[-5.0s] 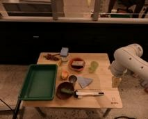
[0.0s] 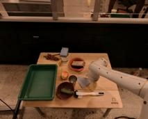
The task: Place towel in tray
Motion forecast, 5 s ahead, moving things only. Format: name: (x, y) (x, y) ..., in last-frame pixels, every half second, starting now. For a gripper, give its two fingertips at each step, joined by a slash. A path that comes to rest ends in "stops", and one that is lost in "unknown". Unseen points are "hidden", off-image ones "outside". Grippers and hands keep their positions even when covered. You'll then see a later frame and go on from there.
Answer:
robot's right gripper: (92, 89)/(87, 76) (92, 89)/(87, 76) (92, 89)/(87, 77) (92, 89)/(87, 77) (93, 90)/(87, 77) (92, 89)/(88, 79) (93, 88)/(88, 78) (92, 86)/(89, 81) (92, 87)/(89, 80) (93, 87)/(89, 80) (92, 84)/(90, 82)

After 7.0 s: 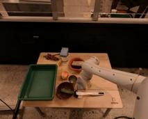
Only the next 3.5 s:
blue-gray towel: (81, 83) (81, 83) (81, 83) (81, 83) (81, 81) (84, 79) (85, 76) (84, 75)
robot's right gripper: (86, 88)/(80, 75) (86, 88)/(81, 76) (85, 87)/(81, 77) (84, 83)/(83, 81) (86, 82)/(85, 81) (89, 80)/(89, 79) (90, 77)/(90, 76) (88, 75)/(88, 74)

